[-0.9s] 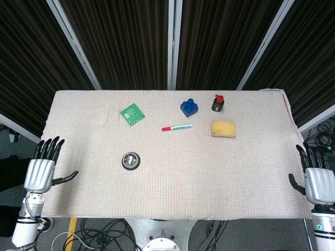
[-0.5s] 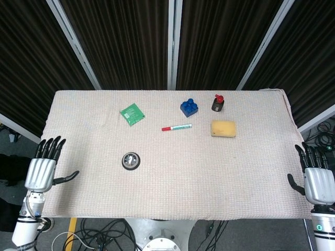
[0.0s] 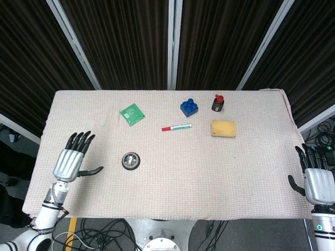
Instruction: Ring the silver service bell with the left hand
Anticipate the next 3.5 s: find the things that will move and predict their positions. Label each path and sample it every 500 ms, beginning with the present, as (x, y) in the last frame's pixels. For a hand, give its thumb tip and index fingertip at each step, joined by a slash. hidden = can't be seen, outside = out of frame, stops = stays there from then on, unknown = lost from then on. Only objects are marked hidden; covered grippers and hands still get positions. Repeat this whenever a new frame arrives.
left robot hand: (103, 167)/(94, 135) (131, 169)/(127, 141) (137, 170)/(132, 144) (139, 172)/(136, 145) (141, 174)/(138, 148) (140, 175)/(138, 149) (140, 175)/(138, 149) (126, 170)/(121, 141)

